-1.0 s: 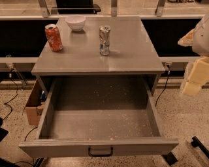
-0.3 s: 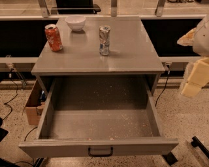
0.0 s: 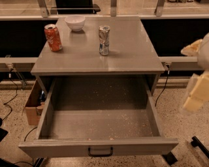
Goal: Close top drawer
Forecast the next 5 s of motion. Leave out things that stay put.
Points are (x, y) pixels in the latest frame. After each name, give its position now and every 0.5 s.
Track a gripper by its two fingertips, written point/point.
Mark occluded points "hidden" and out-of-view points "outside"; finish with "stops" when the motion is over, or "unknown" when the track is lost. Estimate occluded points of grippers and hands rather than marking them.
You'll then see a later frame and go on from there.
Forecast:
gray top drawer with black handle: (100, 117) (100, 117) (100, 117) (100, 117) (100, 117) (100, 117) (100, 117) (100, 114) (100, 108) (100, 102) (100, 93)
robot gripper with yellow fingers: (182, 52)/(186, 109) (185, 89)/(185, 141) (182, 144)/(177, 166) (175, 166)/(175, 166) (175, 166)/(176, 166) (161, 166)/(163, 166) (142, 164)/(142, 166) (131, 158)/(130, 163) (127, 149)/(126, 154) (125, 137)/(124, 142) (124, 131)/(123, 135)

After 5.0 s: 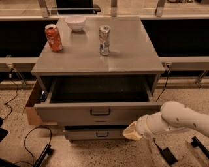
gray top drawer with black handle: (100, 93) (100, 89) (100, 86) (100, 84) stops
robot gripper with yellow fingers: (124, 131)/(123, 135) (120, 120)/(120, 124) (120, 114)/(119, 118) (120, 108)/(119, 112) (120, 102)/(119, 105) (123, 102)/(122, 106) (126, 102)/(125, 106) (132, 99)/(131, 103) (145, 89)/(145, 92) (159, 76)/(159, 80) (166, 71)/(165, 75)

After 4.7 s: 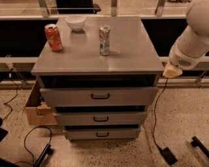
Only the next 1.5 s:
robot gripper with yellow fingers: (164, 72)/(164, 76) (166, 70)/(166, 74) (169, 69)/(169, 73) (170, 68)/(171, 72)

